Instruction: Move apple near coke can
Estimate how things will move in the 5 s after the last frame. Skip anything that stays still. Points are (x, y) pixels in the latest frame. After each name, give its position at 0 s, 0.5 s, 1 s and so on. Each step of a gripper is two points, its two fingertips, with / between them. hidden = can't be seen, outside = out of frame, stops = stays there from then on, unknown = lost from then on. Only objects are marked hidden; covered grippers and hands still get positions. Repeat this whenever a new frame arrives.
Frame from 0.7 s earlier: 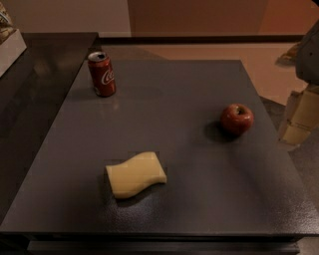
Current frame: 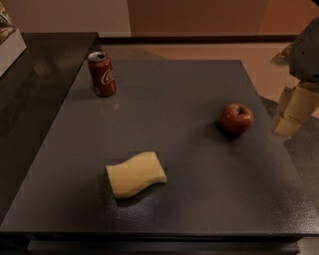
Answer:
red apple: (237, 120) (237, 120) (237, 120) (237, 120) (237, 120) (237, 119) (236, 116) (225, 109) (214, 102) (200, 94) (180, 86)
robot gripper: (277, 139)/(273, 61) (262, 139)/(260, 69) (252, 141)/(252, 76) (247, 141)/(247, 79) (245, 143)/(244, 84) (242, 143)/(242, 93) (237, 134)/(236, 104) (226, 127)/(226, 98) (215, 120)/(216, 92) (200, 113)/(203, 85) (180, 104)/(184, 78)

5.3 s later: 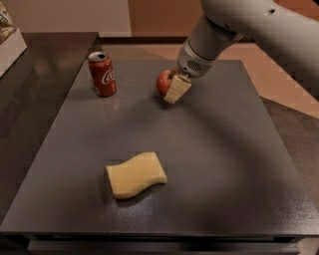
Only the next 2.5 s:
red apple: (169, 83) (157, 83) (147, 85) (139, 87) (131, 90) (131, 90)
robot gripper: (169, 101)/(173, 76) (156, 100)/(161, 76) (146, 101)/(152, 78) (138, 103)/(145, 80) (131, 105)/(137, 83) (131, 105)/(137, 83)

